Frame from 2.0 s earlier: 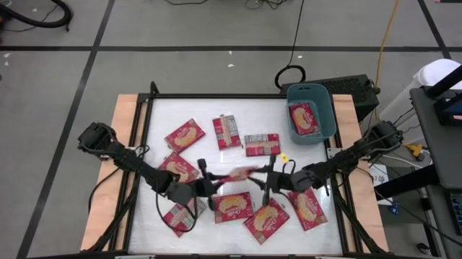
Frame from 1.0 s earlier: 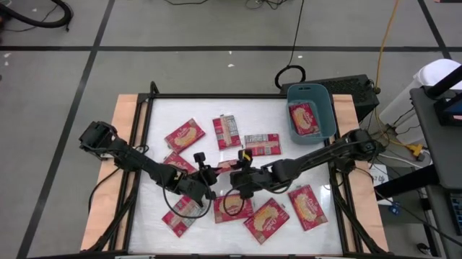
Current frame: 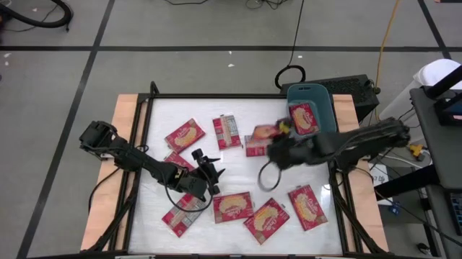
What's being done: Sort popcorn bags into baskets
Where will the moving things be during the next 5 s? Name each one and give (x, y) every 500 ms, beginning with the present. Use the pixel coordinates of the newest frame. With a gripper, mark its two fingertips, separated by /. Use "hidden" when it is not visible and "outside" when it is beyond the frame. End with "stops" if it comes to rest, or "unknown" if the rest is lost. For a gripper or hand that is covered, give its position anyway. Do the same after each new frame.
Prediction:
red popcorn bag: (267, 132) (294, 106) (299, 108) (300, 111) (302, 114) (302, 116) (302, 118) stops
robot's left gripper: (221, 159)/(225, 168) (222, 161)/(225, 168) (222, 163)/(225, 170) (222, 163)/(225, 170) (222, 163)/(225, 170) (222, 163)/(225, 170) (223, 166)/(225, 173) (223, 166)/(226, 173) (223, 166)/(226, 173) (224, 169)/(226, 177) (221, 184)/(221, 192)
robot's right gripper: (271, 134)/(271, 134) (302, 106)/(302, 106) (298, 109)/(298, 109) (300, 111)/(300, 111) (302, 113)/(303, 109) (308, 118)/(310, 112) (310, 116)/(312, 110) (306, 107)/(309, 102) (282, 126)/(284, 120) (260, 162)/(260, 156) (252, 196)/(251, 190)

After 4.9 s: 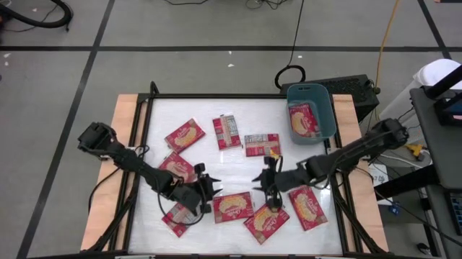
red popcorn bag: (233, 207) (233, 207) (233, 207) (233, 207) (234, 206) (232, 204) (234, 194) (237, 188) (240, 184) (242, 181) (243, 180)
robot's left gripper: (221, 181)/(223, 189) (218, 195)/(218, 203) (211, 209)/(210, 218) (214, 203)/(213, 211) (216, 198)/(216, 207) (216, 201)/(215, 209) (218, 196)/(217, 205) (222, 196)/(222, 206) (225, 194)/(224, 206) (230, 185)/(231, 192) (226, 186)/(226, 193)
robot's right gripper: (252, 190)/(252, 184) (253, 208)/(252, 202) (248, 205)/(248, 199) (243, 187)/(243, 181) (246, 200)/(245, 196) (241, 185)/(241, 185) (234, 176)/(234, 176) (246, 206)/(246, 204) (249, 212)/(248, 206) stops

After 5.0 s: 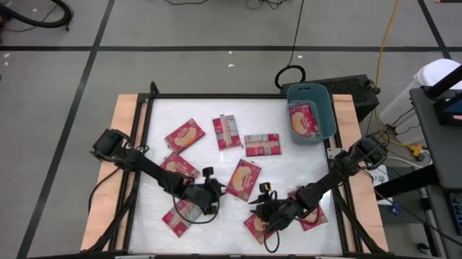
red popcorn bag: (243, 180) (243, 180) (244, 180) (245, 181) (244, 181) (243, 188) (244, 189) (243, 181) (236, 168) (230, 161) (233, 163)
robot's left gripper: (226, 186)/(226, 193) (223, 184)/(224, 189) (229, 184)/(230, 190) (230, 184)/(230, 190) (231, 190)/(231, 197) (224, 190)/(225, 202) (239, 186)/(239, 196) (241, 185)/(241, 186) (229, 164)/(229, 165) (223, 163)/(224, 164) (223, 163)/(224, 165)
robot's right gripper: (249, 210)/(248, 204) (248, 200)/(246, 192) (249, 198)/(246, 191) (247, 196)/(246, 193) (246, 194)/(246, 194) (247, 199)/(247, 199) (247, 198)/(247, 198) (248, 190)/(248, 189) (244, 181)/(247, 169) (228, 171)/(229, 161) (230, 165)/(230, 165)

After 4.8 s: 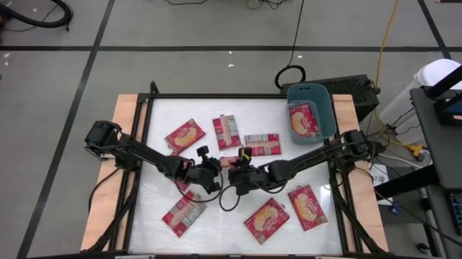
red popcorn bag: (230, 162) (238, 166) (246, 170) (256, 169) (273, 148) (289, 130) (298, 123) (307, 116) (305, 115) (302, 115) (301, 114)
robot's left gripper: (223, 163)/(224, 164) (221, 162)/(224, 171) (227, 166)/(229, 175) (228, 167)/(230, 175) (229, 172)/(230, 179) (228, 174)/(229, 182) (228, 176)/(229, 184) (229, 175)/(230, 183) stops
robot's right gripper: (229, 167)/(230, 163) (239, 166)/(239, 166) (250, 173)/(250, 173) (265, 171)/(265, 171) (282, 151)/(282, 151) (303, 128)/(303, 128) (314, 118)/(314, 118) (315, 117)/(315, 117) (307, 116)/(307, 116) stops

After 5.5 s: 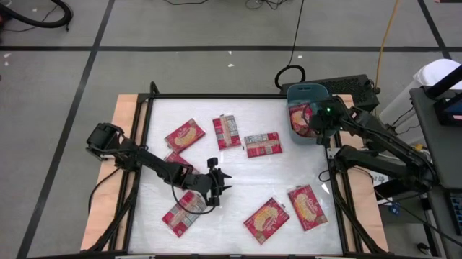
red popcorn bag: (184, 214) (184, 214) (184, 214) (184, 214) (184, 214) (184, 214) (184, 214) (188, 212) (193, 204) (199, 196) (205, 192)
robot's left gripper: (232, 177)/(232, 186) (232, 178)/(232, 187) (227, 186)/(227, 194) (219, 197)/(219, 205) (205, 198)/(206, 206) (187, 224)/(185, 233) (178, 227)/(174, 237) (181, 225)/(178, 234) (189, 219)/(189, 219) (197, 203)/(197, 203) (201, 194)/(201, 194)
robot's right gripper: (311, 123)/(312, 117) (308, 119)/(311, 112) (285, 145)/(285, 138) (266, 185)/(266, 178) (251, 204)/(251, 196) (231, 208)/(230, 200) (228, 204)/(227, 196) (228, 205)/(227, 197) (226, 205)/(225, 197) (224, 194)/(223, 184) (218, 192)/(217, 181)

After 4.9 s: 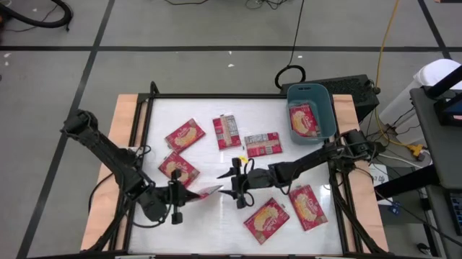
red popcorn bag: (204, 194) (207, 185) (212, 188) (229, 182) (238, 178) (243, 175) (245, 174) (246, 176) (243, 176) (235, 169) (226, 162)
robot's left gripper: (200, 196)/(200, 196) (205, 190)/(205, 190) (212, 187)/(212, 187) (207, 162)/(212, 175) (212, 166)/(215, 178) (225, 170)/(228, 185) (242, 171)/(244, 182) (241, 177)/(242, 179) (230, 177)/(230, 179) (215, 173)/(215, 174) (206, 164)/(206, 165)
robot's right gripper: (218, 191)/(217, 180) (214, 187)/(214, 176) (214, 185)/(214, 185) (232, 183)/(232, 182) (249, 177)/(250, 176) (251, 175)/(251, 174) (251, 173)/(251, 172) (250, 176)/(251, 173) (254, 187)/(256, 179) (248, 176)/(250, 167) (232, 169)/(234, 161)

